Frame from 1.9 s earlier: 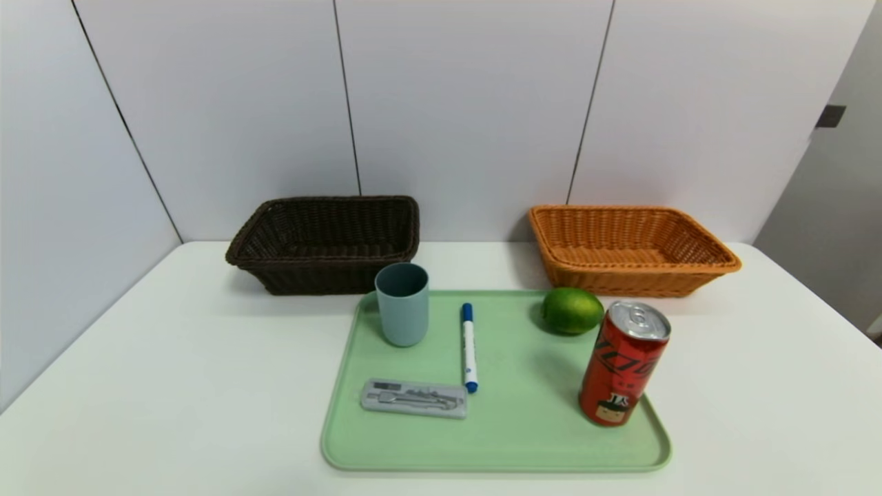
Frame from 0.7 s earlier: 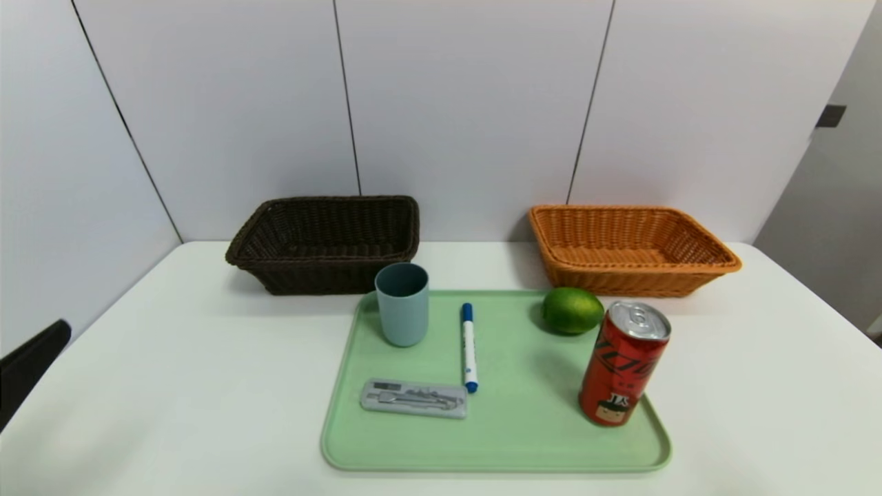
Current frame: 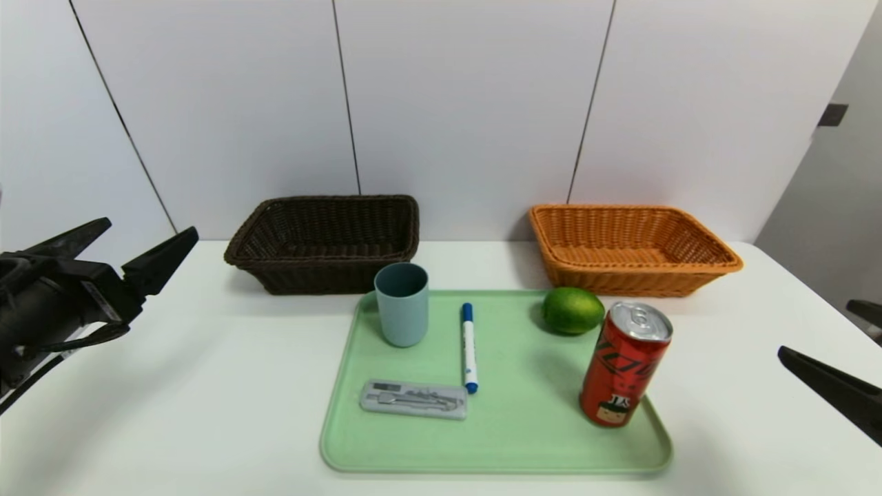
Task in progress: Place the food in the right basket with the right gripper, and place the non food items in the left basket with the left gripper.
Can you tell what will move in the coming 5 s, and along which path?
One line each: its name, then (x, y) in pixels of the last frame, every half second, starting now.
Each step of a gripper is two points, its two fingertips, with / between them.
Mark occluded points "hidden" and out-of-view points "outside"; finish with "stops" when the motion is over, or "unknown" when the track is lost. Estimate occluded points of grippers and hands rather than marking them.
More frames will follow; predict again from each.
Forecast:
red soda can: (623, 364) (623, 364) (623, 364) (623, 364) (624, 363) (628, 365) (630, 344) (643, 272) (665, 208) (678, 207) (690, 207)
robot's left gripper: (92, 229)/(178, 234) (135, 246)/(213, 251) (136, 249)/(214, 254) (133, 253)/(212, 259) (131, 259)/(210, 265) (125, 261)/(205, 267) stops
robot's right gripper: (802, 356)/(869, 311) (697, 417)/(750, 358) (636, 414)/(679, 354) (589, 382)/(632, 331) (575, 382)/(617, 333) (587, 372)/(611, 345) (586, 368)/(610, 342) (589, 290)/(617, 269) (632, 189)/(665, 178) (660, 173)/(694, 165) (667, 203)/(699, 198)

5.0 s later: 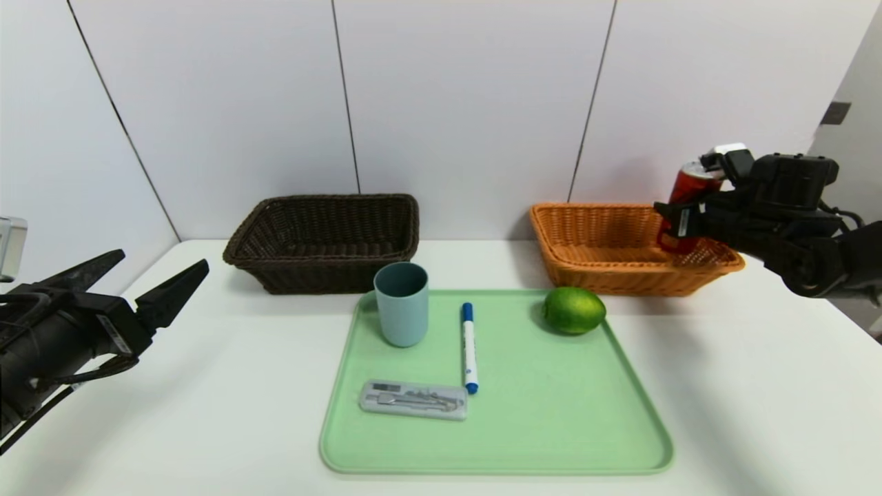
red soda can: (690, 207) (681, 220) (677, 226) stops
robot's left gripper: (118, 261)/(199, 267) (118, 262)/(199, 268) (118, 262)/(199, 268) (116, 257)/(197, 263) (116, 255)/(197, 262) (136, 237)/(212, 246) (161, 228)/(233, 236) (168, 224)/(239, 233) (172, 224)/(242, 233) stops
robot's right gripper: (667, 203)/(699, 198) (663, 213)/(695, 209) (653, 215)/(700, 208) (660, 193)/(717, 183) (659, 160)/(727, 141) (600, 219)/(651, 176) (606, 302)/(638, 249) (601, 343)/(624, 289) (570, 343)/(594, 299) (560, 347)/(586, 305) (553, 344)/(579, 302)

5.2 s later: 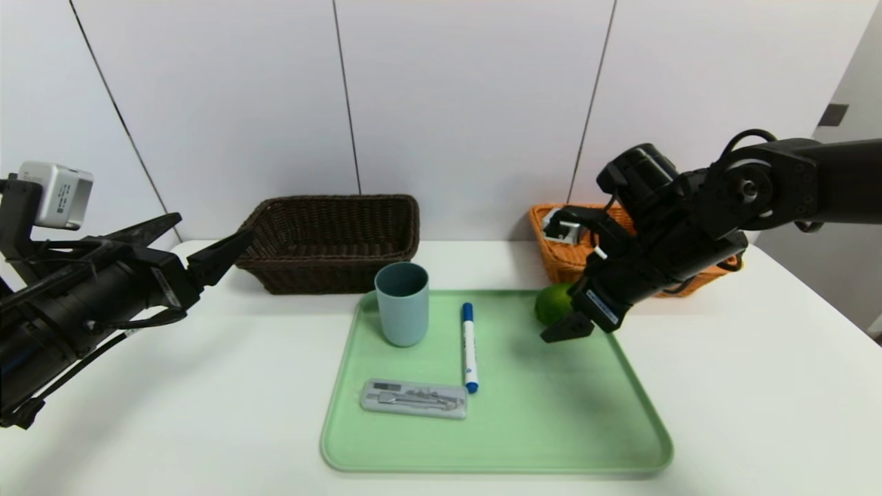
green lime: (564, 307) (566, 311) (565, 311) (562, 311) (558, 315) (557, 316) (557, 316) (555, 317) (549, 307) (553, 243) (604, 180)
robot's left gripper: (178, 223)/(248, 234) (183, 224)/(252, 235) (184, 225)/(253, 236) (186, 227)/(254, 238) (187, 228)/(256, 238) (188, 229)/(256, 239) (188, 230)/(256, 240) (188, 231)/(256, 241) (187, 232)/(255, 242) (188, 235)/(256, 246) (187, 241)/(255, 252)
robot's right gripper: (550, 341)/(575, 298) (556, 340)/(581, 295) (563, 342)/(590, 298) (563, 345)/(590, 304) (556, 343)/(583, 303) (552, 347)/(579, 307) (549, 346)/(576, 307) (549, 343)/(574, 309) (553, 336)/(569, 314) (546, 278)/(563, 255) (597, 192)/(621, 178)

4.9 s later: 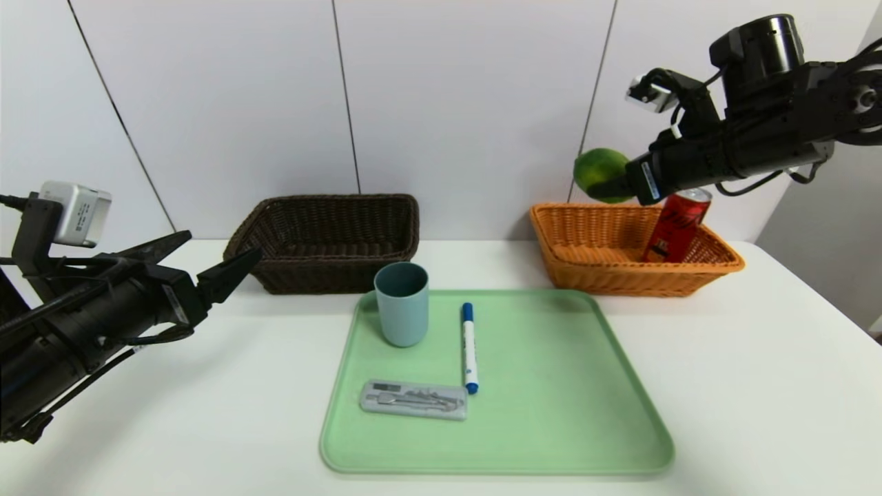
green lime: (604, 175) (602, 208) (588, 232) (587, 238) (586, 234) (588, 238) (588, 246) stops
robot's left gripper: (188, 240)/(256, 251) (187, 240)/(255, 251) (187, 240)/(255, 251) (187, 240)/(255, 251) (183, 240)/(252, 251) (179, 242)/(249, 253) (178, 239)/(247, 250) (179, 243)/(248, 254) (181, 242)/(250, 252) (229, 252)/(289, 260) (304, 299)/(357, 313)
robot's right gripper: (592, 194)/(615, 178) (599, 226)/(621, 213) (587, 247)/(608, 235) (586, 252)/(607, 239) (586, 249)/(606, 235) (588, 250)/(613, 235) (581, 245)/(616, 224) (589, 239)/(630, 214) (620, 212)/(675, 187) (721, 312)/(796, 284) (775, 368)/(854, 333)

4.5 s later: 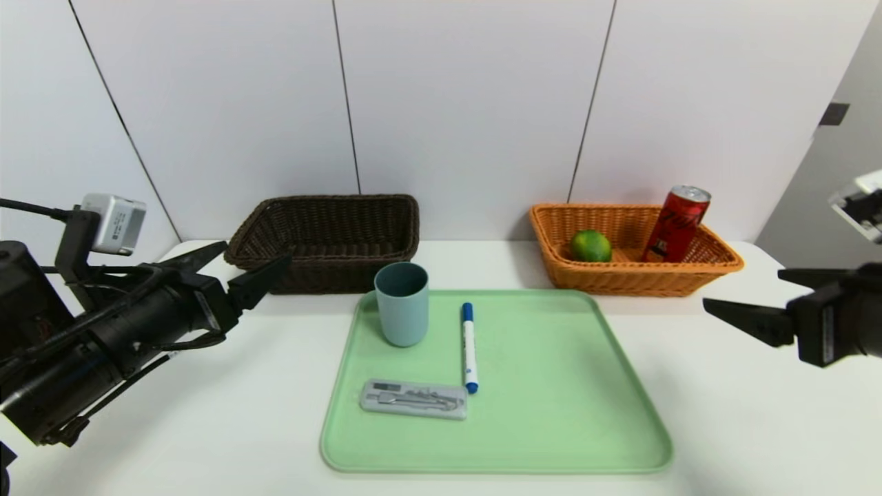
robot's left gripper: (223, 250)/(284, 259) (301, 293)/(354, 307) (336, 337)/(387, 354) (355, 319)/(409, 335) (369, 305)/(423, 321) (382, 302)/(436, 318) (384, 298)/(437, 312) (383, 295)/(436, 308) (385, 291)/(438, 303) (393, 291)/(428, 299) (390, 287)/(426, 295)
robot's right gripper: (713, 302)/(787, 275) (774, 368)/(853, 333) (776, 369)/(855, 334) (770, 367)/(849, 332) (768, 368)/(846, 333) (766, 369)/(843, 335) (763, 369)/(841, 335) stops

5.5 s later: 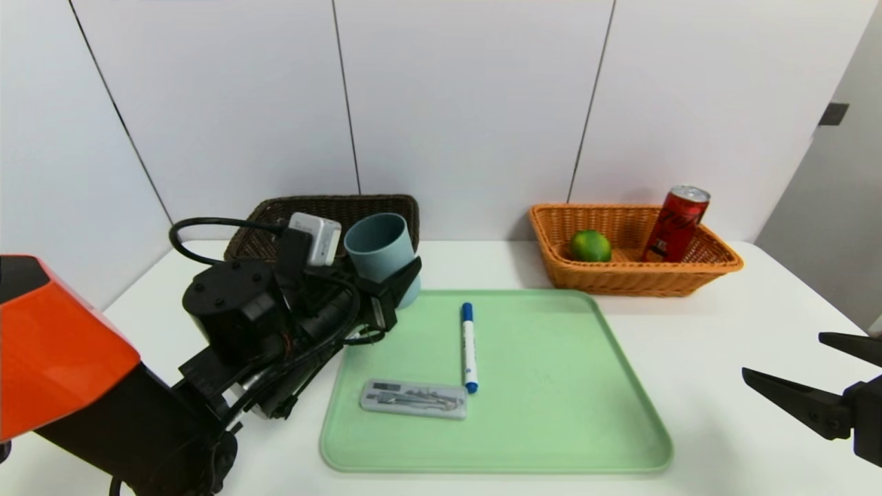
light blue cup: (383, 260) (332, 191) (304, 194) (280, 203) (284, 204) (287, 206) (291, 212) (291, 216) (291, 215) (290, 225) (284, 227)
robot's left gripper: (379, 254)/(417, 265) (332, 183)/(372, 189) (267, 168)/(301, 173) (272, 195)/(304, 202) (277, 184)/(307, 192) (278, 193)/(307, 205) (284, 204)/(312, 216) (284, 208)/(312, 220) (284, 203)/(312, 216) (279, 201)/(315, 217) (261, 188)/(304, 210)
robot's right gripper: (760, 381)/(836, 346) (760, 384)/(836, 349) (757, 388)/(832, 353) (756, 398)/(830, 362) (758, 407)/(832, 370) (762, 412)/(836, 377) stops

